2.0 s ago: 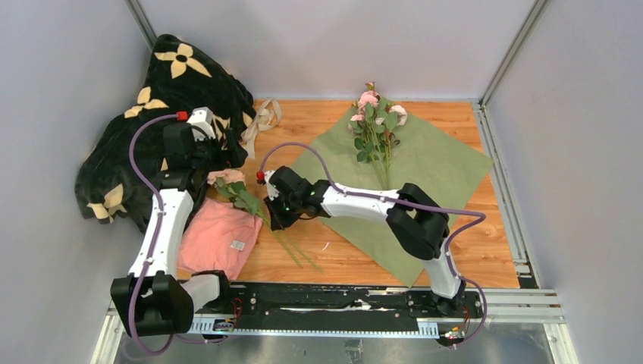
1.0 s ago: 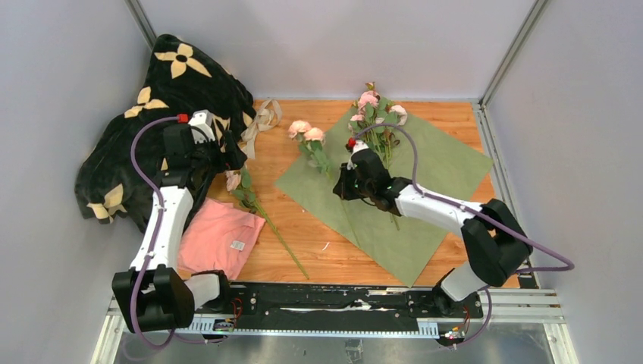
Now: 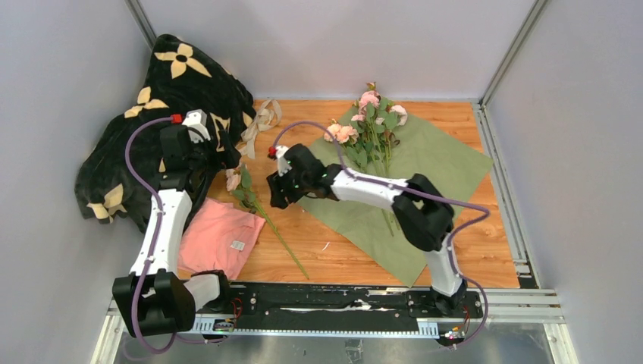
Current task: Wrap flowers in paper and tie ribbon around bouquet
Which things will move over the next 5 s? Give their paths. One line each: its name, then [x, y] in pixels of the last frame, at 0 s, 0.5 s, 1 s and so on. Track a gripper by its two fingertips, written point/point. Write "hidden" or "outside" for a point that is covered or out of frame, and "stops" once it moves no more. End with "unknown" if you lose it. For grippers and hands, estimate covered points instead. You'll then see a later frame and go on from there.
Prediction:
green and peach wrapping paper: [389, 186] [389, 186] [389, 186] [389, 186] [389, 186] [385, 185] [381, 184] [377, 183] [366, 189] stops
two-bloom peach flower stem: [359, 164] [359, 164] [359, 164] [359, 164] [359, 164] [357, 162] [354, 161] [352, 159] [341, 162] stops
single-bloom peach flower stem: [260, 215] [261, 215] [301, 199] [341, 182] [381, 166] [384, 166] [386, 166] [388, 167] [377, 175] stops
robot's left gripper: [212, 158]/[239, 153] [211, 159]/[238, 154] [211, 159]/[238, 154] [212, 159]/[239, 154] [235, 166]/[260, 166] [241, 176]/[266, 177] [241, 174]/[266, 177] [242, 173]/[267, 176] [235, 162]/[259, 169] [280, 197]/[287, 224] [307, 225]/[296, 252]
robot's right gripper: [272, 203]/[283, 195] [258, 209]/[264, 206] [258, 204]/[258, 204] [296, 151]/[296, 151] [375, 143]/[384, 142] [328, 196]/[340, 182] [351, 241]/[360, 227] [351, 230]/[351, 230] [308, 242]/[312, 229] [366, 189]/[381, 189] [366, 185]/[374, 187]

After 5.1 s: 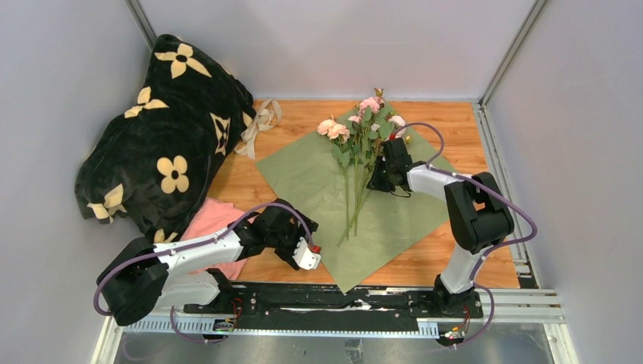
green and peach wrapping paper: [365, 189] [365, 189] [365, 189] [366, 186] [366, 186] [366, 184] [366, 171] stops
single-bloom peach flower stem: [375, 176] [362, 147] [350, 149] [349, 149] [349, 149] [348, 149] [347, 149] stops
robot's left gripper: [312, 222]/[301, 248] [317, 221]/[309, 240] [313, 231]/[311, 236] [312, 232]/[312, 232] [310, 234]/[310, 234] [309, 233]/[308, 235] [322, 209]/[318, 237] [331, 205]/[333, 230] [337, 196]/[339, 222] [339, 214]/[339, 214] [327, 196]/[327, 196]
robot's right gripper: [369, 186]/[371, 186] [370, 160]/[370, 160] [354, 160]/[367, 161] [348, 222]/[355, 204] [361, 296]/[353, 269] [357, 253]/[357, 253] [347, 220]/[347, 220] [351, 219]/[351, 219] [352, 226]/[352, 226] [351, 222]/[352, 207] [362, 227]/[372, 217]

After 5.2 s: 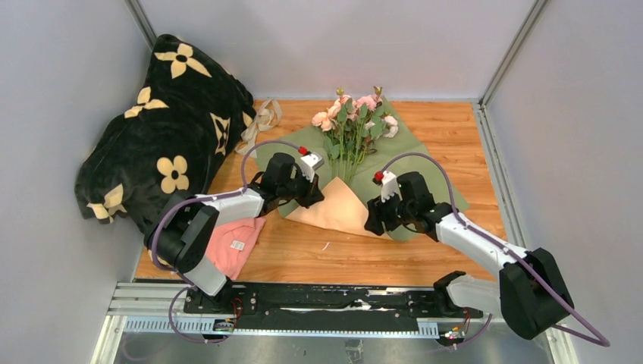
robot's left gripper: [324, 197]/[324, 197] [319, 193]/[321, 194] [306, 182]/[317, 197] [323, 211]/[324, 214] [321, 210]/[321, 212] [321, 211]/[322, 213] [320, 212]/[321, 214] [319, 212]/[320, 215] [298, 221]/[299, 224] [314, 212]/[315, 215] [349, 223]/[349, 223]
robot's right gripper: [365, 227]/[376, 219] [369, 229]/[369, 229] [376, 224]/[376, 224] [380, 224]/[380, 224] [394, 211]/[397, 211] [370, 216]/[370, 216] [416, 219]/[416, 219] [366, 211]/[366, 211] [377, 220]/[377, 220] stops

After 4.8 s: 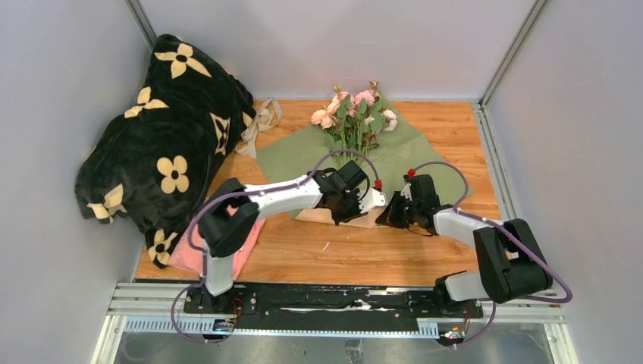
green and peach wrapping paper: [363, 168] [363, 168] [363, 168] [363, 168] [363, 168] [363, 168] [363, 168] [363, 168] [358, 166] stops
robot's left gripper: [348, 221]/[348, 221] [339, 225]/[339, 225] [304, 215]/[304, 215] [290, 218]/[290, 218] [334, 209]/[335, 209] [335, 209]/[335, 210] [335, 209]/[335, 210] [335, 209]/[335, 210] [350, 200]/[352, 202] stops
robot's right gripper: [377, 220]/[377, 220] [376, 219]/[376, 219] [378, 220]/[378, 220] [380, 220]/[380, 220] [389, 224]/[389, 224] [424, 223]/[429, 227] [399, 224]/[408, 236] [405, 223]/[405, 223] [409, 215]/[409, 215] [383, 193]/[383, 193] [380, 217]/[401, 225]

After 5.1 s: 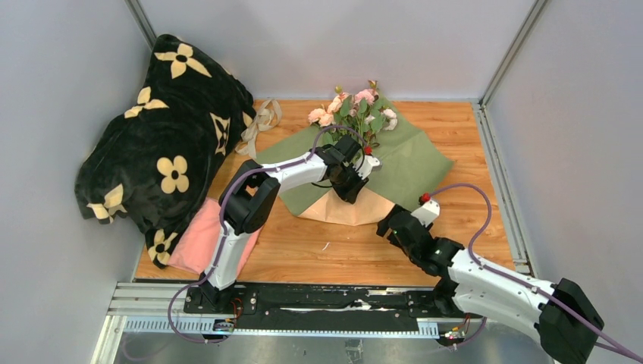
green and peach wrapping paper: [357, 165] [361, 166] [360, 165] [344, 159] [338, 154] [339, 153] [339, 155] [336, 159] [336, 159] [346, 161] [359, 167]
robot's left gripper: [353, 200]/[354, 203] [353, 200]/[355, 203] [353, 200]/[355, 202] [353, 196]/[356, 200] [328, 177]/[337, 182] [305, 155]/[319, 158] [301, 190]/[314, 197] [324, 209]/[325, 210] [323, 207]/[325, 208] [304, 184]/[312, 190] [336, 217]/[338, 225]
robot's right gripper: [380, 221]/[400, 231] [376, 211]/[391, 224] [387, 209]/[387, 209] [377, 199]/[377, 199] [354, 204]/[354, 204] [351, 206]/[351, 206] [355, 203]/[355, 203] [369, 204]/[369, 204] [347, 214]/[347, 214] [357, 214]/[357, 214] [382, 223]/[382, 223]

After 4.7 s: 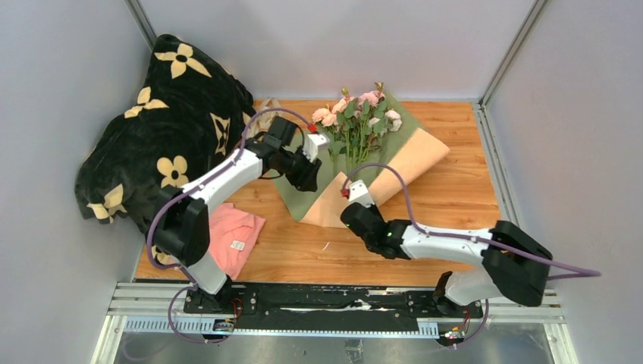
green and peach wrapping paper: [353, 163] [361, 169] [370, 174] stops
robot's left gripper: [312, 184]/[317, 190] [352, 219]/[354, 228] [358, 216]/[361, 225] [358, 215]/[362, 226] [355, 213]/[359, 224] [318, 219]/[320, 233] [318, 219]/[321, 233] [316, 221]/[318, 235] [343, 231]/[343, 231] [322, 237]/[322, 237] [306, 235]/[306, 235]
robot's right gripper: [367, 214]/[367, 214] [387, 227]/[387, 227] [405, 223]/[419, 227] [402, 216]/[402, 216] [404, 235]/[404, 235] [417, 238]/[417, 238] [362, 231]/[362, 231] [369, 238]/[369, 238] stops

